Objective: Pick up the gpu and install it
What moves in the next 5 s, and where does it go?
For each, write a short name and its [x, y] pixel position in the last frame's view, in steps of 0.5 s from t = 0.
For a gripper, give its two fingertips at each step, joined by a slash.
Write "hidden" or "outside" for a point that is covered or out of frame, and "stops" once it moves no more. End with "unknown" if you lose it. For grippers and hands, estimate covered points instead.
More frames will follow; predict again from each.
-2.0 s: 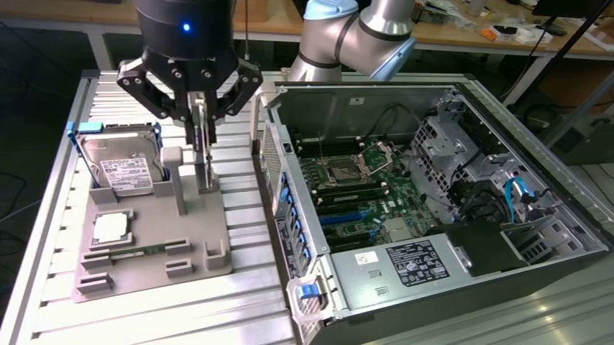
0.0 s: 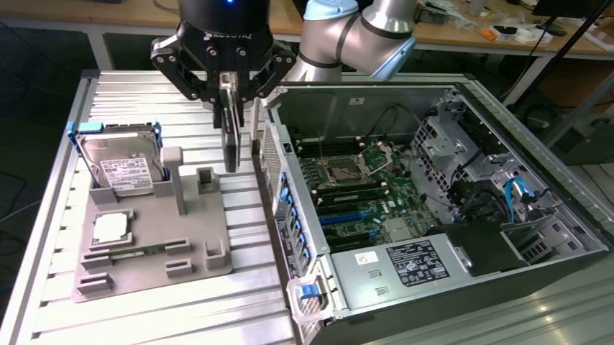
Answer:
graphics card: [230, 124] [240, 122] [249, 120] [259, 118] [269, 116] [278, 115] [287, 114] [297, 113] [306, 112] [314, 111] [321, 110]
gripper: [238, 121]/[221, 122] [248, 118]/[231, 119] [257, 116]/[241, 117] [265, 115]/[250, 116] [274, 113]/[258, 114] [283, 112]/[268, 113] [291, 111]/[276, 111] [299, 110]/[284, 110] [306, 109]/[292, 109] [314, 108]/[299, 108] [321, 107]/[307, 107]

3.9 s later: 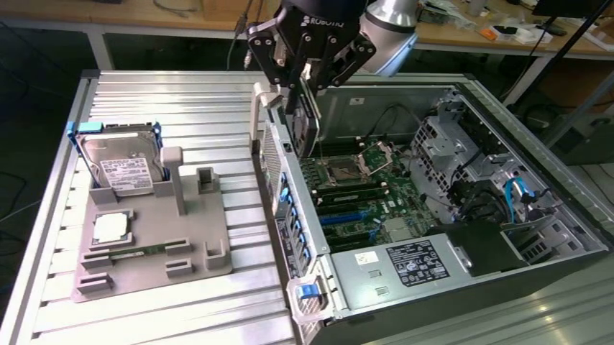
graphics card: [304, 112] [312, 111] [319, 110] [329, 109] [339, 109] [352, 108] [365, 108] [377, 107] [389, 106] [399, 106] [409, 106]
gripper: [305, 109]/[290, 109] [312, 108]/[298, 108] [320, 107]/[306, 107] [328, 106]/[314, 105] [338, 104]/[324, 104] [352, 104]/[338, 103] [368, 103]/[356, 102] [380, 102]/[368, 101] [392, 102]/[380, 101] [405, 101]/[393, 100] [413, 102]/[401, 101]

